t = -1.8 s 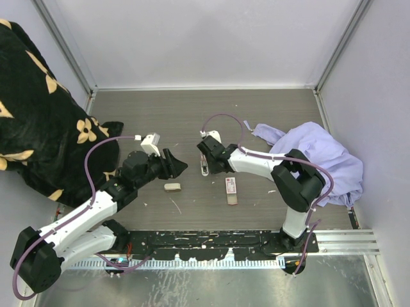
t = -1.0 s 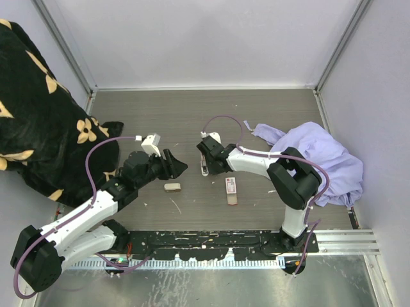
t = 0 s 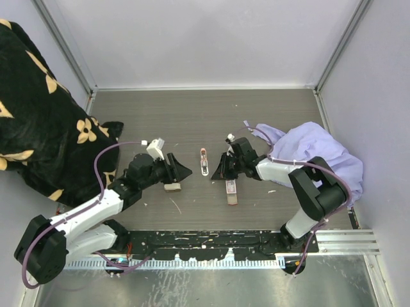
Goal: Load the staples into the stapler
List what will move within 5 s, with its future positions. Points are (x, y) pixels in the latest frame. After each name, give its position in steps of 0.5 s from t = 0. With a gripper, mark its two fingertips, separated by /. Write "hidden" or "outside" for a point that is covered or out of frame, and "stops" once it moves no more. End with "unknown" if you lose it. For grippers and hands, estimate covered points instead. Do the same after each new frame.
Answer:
robot's left gripper: (183, 171)/(191, 171) (188, 168)/(197, 167) (195, 162)/(199, 163) (198, 160)/(199, 162) (198, 159)/(198, 161) (198, 160)/(198, 161) (198, 160)/(199, 161) (199, 161)/(200, 162) (199, 157)/(200, 157) (206, 159)/(209, 159) (203, 158)/(206, 158)
robot's right gripper: (213, 178)/(213, 178) (206, 169)/(206, 169) (200, 161)/(200, 161) (197, 163)/(197, 163) (197, 164)/(197, 164) (197, 164)/(197, 164) (196, 164)/(196, 164) (197, 166)/(197, 164) (209, 158)/(212, 156) (220, 161)/(228, 160) (226, 163)/(236, 162)

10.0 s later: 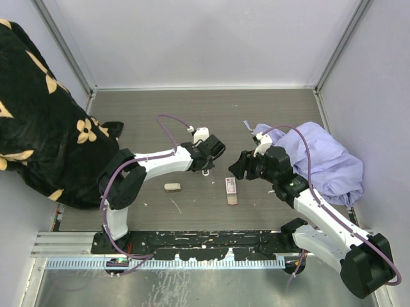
small white and pink stapler: (204, 162) (204, 162) (204, 162) (204, 162) (204, 162) (204, 162) (204, 162) hidden hidden (206, 185) (206, 185)
robot's left gripper: (204, 165)/(207, 164) (204, 165)/(207, 165) (204, 165)/(207, 165) (203, 165)/(208, 164) (202, 161)/(213, 160) (197, 165)/(212, 164) (200, 169)/(207, 169) (200, 177)/(201, 178) (194, 187)/(204, 200) (173, 164)/(187, 168) (165, 168)/(179, 171)
robot's right gripper: (230, 168)/(241, 165) (230, 168)/(241, 166) (230, 168)/(241, 166) (230, 168)/(241, 166) (230, 165)/(241, 163) (227, 162)/(238, 161) (227, 160)/(238, 160) (228, 162)/(239, 161) (228, 165)/(238, 163) (211, 175)/(220, 171) (200, 184)/(209, 181)

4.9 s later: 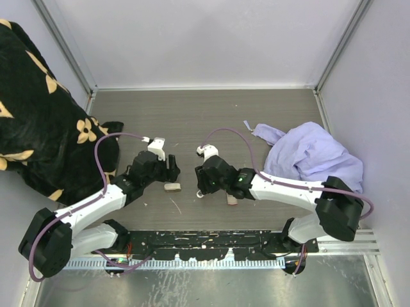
robot's left gripper: (165, 167)/(179, 170) (163, 168)/(178, 170) (163, 167)/(178, 170) (163, 167)/(178, 169) (163, 166)/(178, 169) (163, 167)/(177, 169) (163, 167)/(177, 169) (166, 164)/(180, 165) (183, 166)/(189, 168) (187, 165)/(189, 168) (188, 167)/(189, 169)
robot's right gripper: (199, 185)/(208, 181) (200, 184)/(207, 183) (199, 185)/(205, 185) (200, 186)/(205, 186) (201, 188)/(205, 188) (202, 188)/(203, 188) (203, 185)/(203, 185) (201, 174)/(201, 174) (191, 160)/(191, 160) (190, 163)/(190, 163) (188, 165)/(188, 165)

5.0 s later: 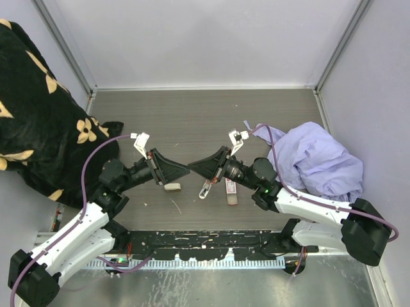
robot's left gripper: (188, 167)/(189, 169) (188, 168)/(189, 169) (185, 171)/(186, 171) (198, 187)/(200, 188) (204, 186)/(207, 186) (202, 189)/(205, 190) stops
robot's right gripper: (188, 165)/(188, 165) (187, 165)/(187, 165) (195, 165)/(201, 160) (217, 162)/(234, 160) (224, 165)/(242, 164) (225, 166)/(243, 164) (224, 166)/(242, 165) (223, 166)/(240, 165) stops

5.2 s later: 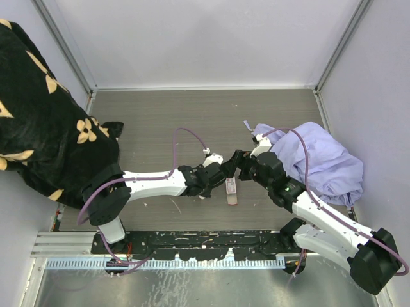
robot's right gripper: (221, 166)/(237, 165) (221, 166)/(237, 165) (221, 166)/(237, 166) (221, 166)/(237, 166) (222, 165)/(238, 165) (221, 165)/(238, 165) (221, 165)/(237, 165) (220, 166)/(236, 166) (220, 167)/(237, 167) (220, 167)/(236, 167) (218, 177)/(232, 176)

